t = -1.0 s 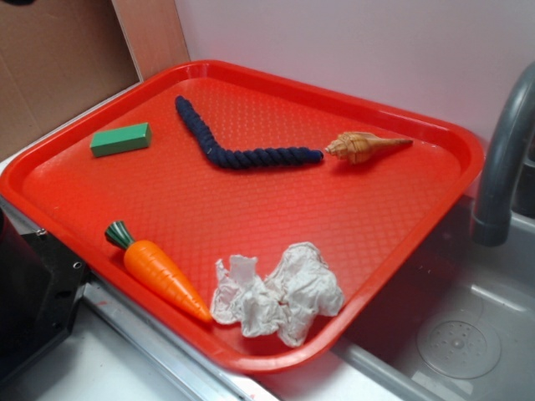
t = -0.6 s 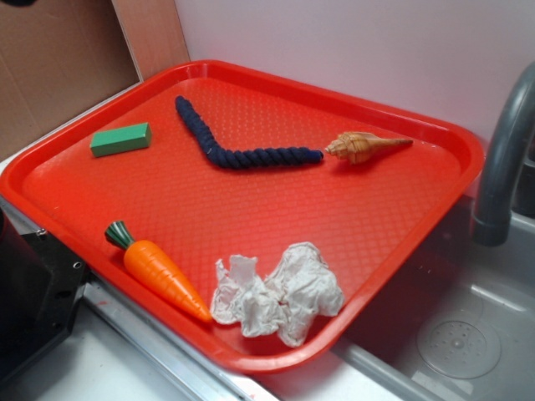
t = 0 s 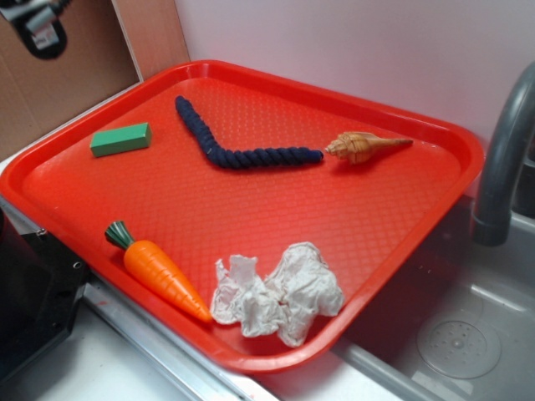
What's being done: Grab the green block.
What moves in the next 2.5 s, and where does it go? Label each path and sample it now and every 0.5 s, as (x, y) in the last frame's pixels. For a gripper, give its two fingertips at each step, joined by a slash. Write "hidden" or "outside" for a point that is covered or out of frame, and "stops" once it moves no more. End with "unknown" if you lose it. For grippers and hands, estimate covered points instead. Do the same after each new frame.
robot's right gripper: (29, 18)/(57, 44) (80, 60)/(93, 93) (101, 87)/(106, 122) (126, 117)/(121, 153) (138, 132)/(133, 158) (130, 136)/(134, 161)

